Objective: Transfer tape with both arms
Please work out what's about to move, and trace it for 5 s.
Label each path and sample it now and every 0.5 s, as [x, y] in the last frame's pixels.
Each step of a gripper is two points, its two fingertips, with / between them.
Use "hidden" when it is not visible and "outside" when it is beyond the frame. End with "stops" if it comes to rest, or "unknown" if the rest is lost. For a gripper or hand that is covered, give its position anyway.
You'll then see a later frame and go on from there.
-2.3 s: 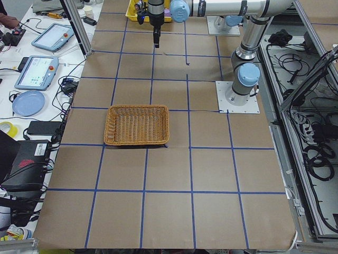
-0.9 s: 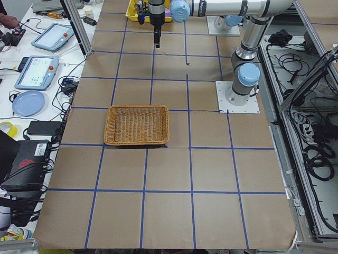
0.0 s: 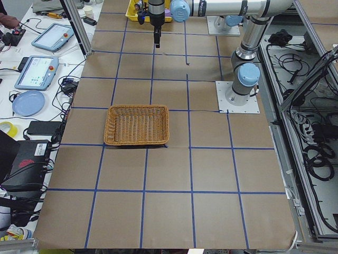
robot's right gripper: outside outside outside outside outside [157, 4]/[154, 0] [158, 6]/[156, 3] [158, 5]/[158, 4] outside [146, 6]/[145, 5] [146, 27]/[145, 26]

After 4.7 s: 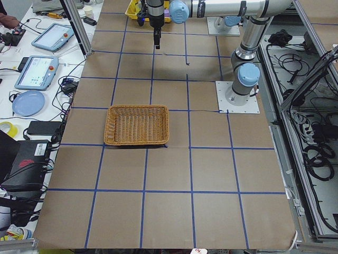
robot's left gripper: [158, 49]/[159, 39] [158, 50]/[159, 39] [158, 51]/[159, 40] [156, 54]/[158, 44] [156, 54]/[158, 43] [156, 48]/[156, 37] [150, 46]/[149, 35] [149, 53]/[149, 43] [154, 59]/[155, 50] [154, 57]/[154, 53] [150, 61]/[151, 59]
robot's right gripper: [145, 12]/[144, 10] [147, 34]/[146, 32] [151, 51]/[150, 50] [153, 55]/[152, 52] [151, 41]/[148, 34] [155, 9]/[154, 2] outside outside stops

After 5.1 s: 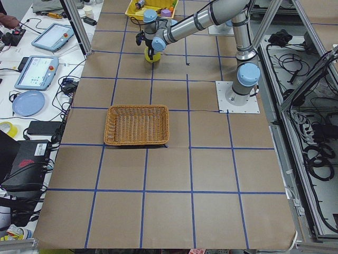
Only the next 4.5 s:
yellow tape roll: [153, 55] [151, 78] [150, 100] [149, 121] [144, 125] [142, 127] stops
robot's left gripper: [149, 63]/[149, 61] [141, 82]/[142, 79] [145, 112]/[146, 109] [148, 130]/[148, 127] [141, 133]/[141, 129] [135, 122]/[136, 110] [142, 81]/[141, 69] [156, 53]/[156, 42] [161, 46]/[161, 35] [163, 45]/[163, 34]

